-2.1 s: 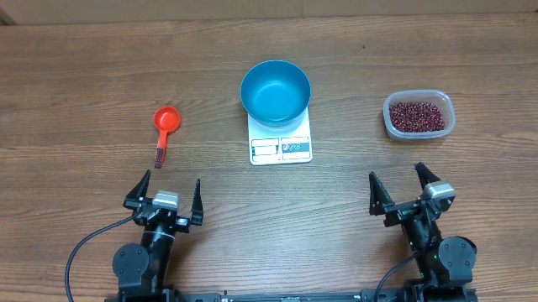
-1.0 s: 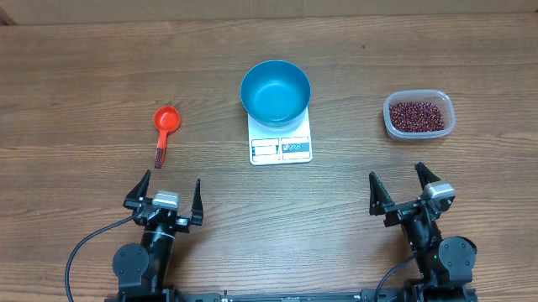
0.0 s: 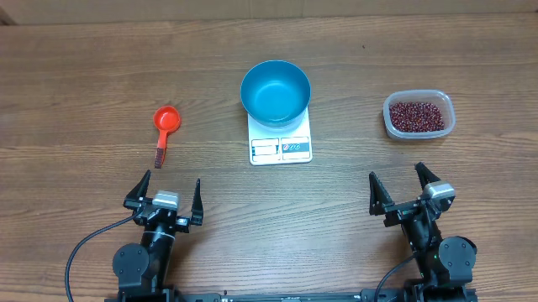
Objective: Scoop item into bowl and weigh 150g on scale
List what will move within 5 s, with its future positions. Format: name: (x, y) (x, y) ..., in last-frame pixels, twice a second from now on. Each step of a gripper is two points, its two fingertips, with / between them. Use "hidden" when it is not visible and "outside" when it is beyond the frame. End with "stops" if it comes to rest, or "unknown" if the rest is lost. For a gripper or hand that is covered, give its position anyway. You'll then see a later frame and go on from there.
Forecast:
orange measuring scoop: (166, 130) (166, 130) (166, 130) (166, 130) (166, 130) (166, 130) (166, 130) (166, 130) (166, 129) (166, 128) (172, 119)
robot's left gripper: (151, 172)/(197, 181) (151, 172)/(197, 180) (151, 172)/(197, 180) (151, 172)/(197, 180) (144, 168)/(193, 175) (143, 147)/(190, 154) (150, 102)/(194, 108) (144, 89)/(180, 94) (143, 106)/(165, 108) (155, 115)/(168, 116) (167, 111)/(167, 111)

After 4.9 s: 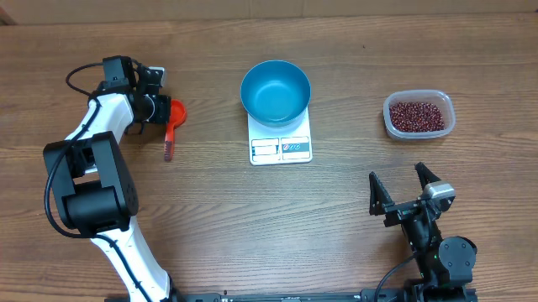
orange measuring scoop: (172, 123) (169, 101) (171, 102) (206, 106) (217, 105) (221, 103) (249, 107) (270, 107) (277, 108) (284, 112) (287, 114)
robot's left gripper: (167, 110)/(167, 110) (154, 94)/(154, 94) (157, 107)/(157, 107) (192, 111)/(192, 111) (200, 110)/(201, 110) (201, 107)/(201, 107) (228, 112)/(228, 111) (248, 113)/(248, 112) (258, 116)/(258, 115) (264, 120)/(265, 120) (266, 121)/(266, 121)
robot's right gripper: (374, 174)/(416, 165) (374, 174)/(416, 165) (374, 174)/(416, 165) (374, 174)/(416, 165) (361, 183)/(398, 169) (362, 188)/(396, 170) (346, 160)/(365, 151) (329, 136)/(339, 138) (293, 126)/(303, 128) (292, 123)/(298, 124) (292, 122)/(297, 124)

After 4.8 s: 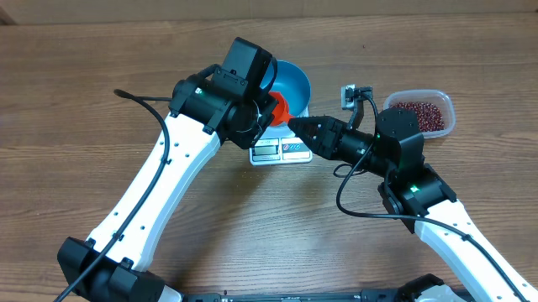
orange measuring scoop: (285, 113) (289, 116) (291, 116) (305, 116) (348, 119) (389, 115) (409, 109) stops
robot's left gripper: (265, 120)/(265, 120) (270, 124)/(270, 123) (266, 130)/(274, 119) (242, 136)/(269, 98) (216, 114)/(254, 93) (247, 108)/(258, 107) (289, 151)/(289, 151) (288, 145)/(288, 145) stops
robot's right gripper: (292, 123)/(297, 124) (293, 122)/(297, 123) (296, 122)/(296, 122) (307, 124)/(307, 124) (358, 129)/(358, 129) (404, 109)/(404, 109) (409, 113)/(409, 113) stops

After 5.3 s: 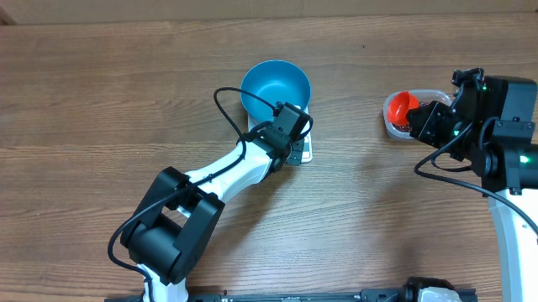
robot's left gripper: (286, 144)/(286, 144) (285, 148)/(285, 148) (289, 132)/(289, 132) (260, 100)/(260, 100) (251, 105)/(251, 106) (246, 132)/(246, 132) (237, 132)/(252, 140) (231, 133)/(255, 147) (227, 137)/(253, 155) (218, 132)/(254, 157) (206, 141)/(243, 161)

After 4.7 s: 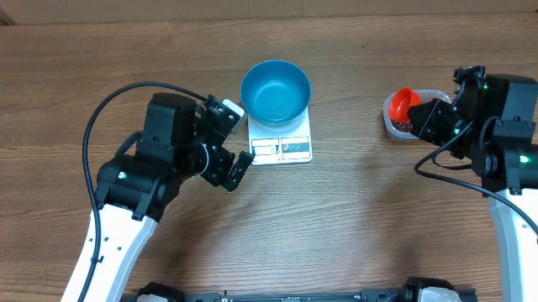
orange measuring scoop: (411, 108) (411, 109) (411, 109) (411, 108) (411, 108) (411, 108) (411, 110) (436, 99) (452, 107) (448, 110) (439, 110)
robot's left gripper: (214, 131)/(252, 158) (200, 152)/(237, 173) (208, 154)/(243, 175) (217, 150)/(250, 176) (211, 148)/(249, 169) (216, 148)/(251, 173) stops
robot's right gripper: (411, 112)/(411, 112) (411, 114)/(411, 114) (411, 113)/(411, 113) (411, 112)/(411, 112) (411, 112)/(411, 112) (411, 113)/(411, 113) (411, 113)/(411, 113) (434, 101)/(434, 101) (458, 109)/(458, 109) (447, 109)/(447, 109) (439, 111)/(439, 111)

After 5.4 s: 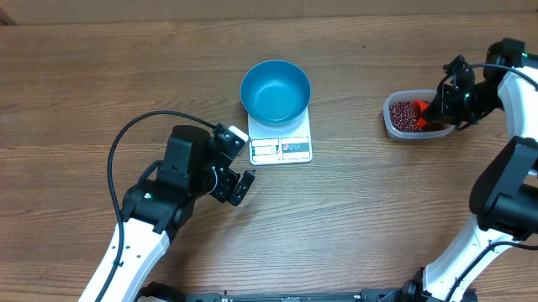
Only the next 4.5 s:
orange measuring scoop: (428, 112) (419, 113) (417, 115) (422, 116) (430, 114) (432, 108) (390, 95) (339, 82) (299, 81) (290, 88)
robot's right gripper: (422, 117)/(422, 117) (415, 116)/(415, 116) (409, 120)/(409, 120) (420, 122)/(420, 122) (430, 118)/(430, 118) (438, 117)/(438, 117) (403, 103)/(403, 103) (348, 88)/(348, 88) (303, 89)/(303, 89) (290, 89)/(290, 89)

